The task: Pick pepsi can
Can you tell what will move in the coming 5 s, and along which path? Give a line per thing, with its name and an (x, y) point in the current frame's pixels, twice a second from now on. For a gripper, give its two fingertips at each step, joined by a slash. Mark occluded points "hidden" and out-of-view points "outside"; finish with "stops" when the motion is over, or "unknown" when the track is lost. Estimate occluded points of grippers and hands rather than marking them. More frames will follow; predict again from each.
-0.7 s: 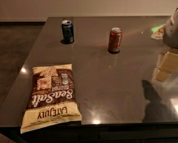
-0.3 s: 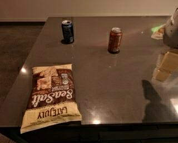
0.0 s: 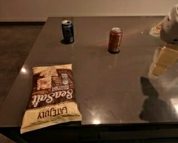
robot gripper with yellow fingers: (152, 77)/(151, 69) (141, 63)/(141, 56) (128, 54)/(129, 47) (114, 46)/(115, 40) (100, 39)/(101, 33) (91, 38)/(94, 32) (84, 37)/(87, 30) (79, 37)/(83, 30) (73, 37)/(78, 29) (67, 37)/(72, 29) (63, 37)/(68, 28)

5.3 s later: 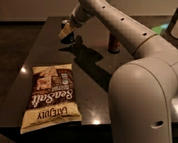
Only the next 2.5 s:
blue Pepsi can: (68, 32) (68, 32) (67, 31) (68, 27) (68, 19) (69, 13)
robot gripper with yellow fingers: (60, 37)/(66, 28) (60, 34)/(65, 28) (62, 31)/(64, 27) (63, 28)/(65, 24) (63, 19)/(65, 16) (64, 13)/(66, 10)

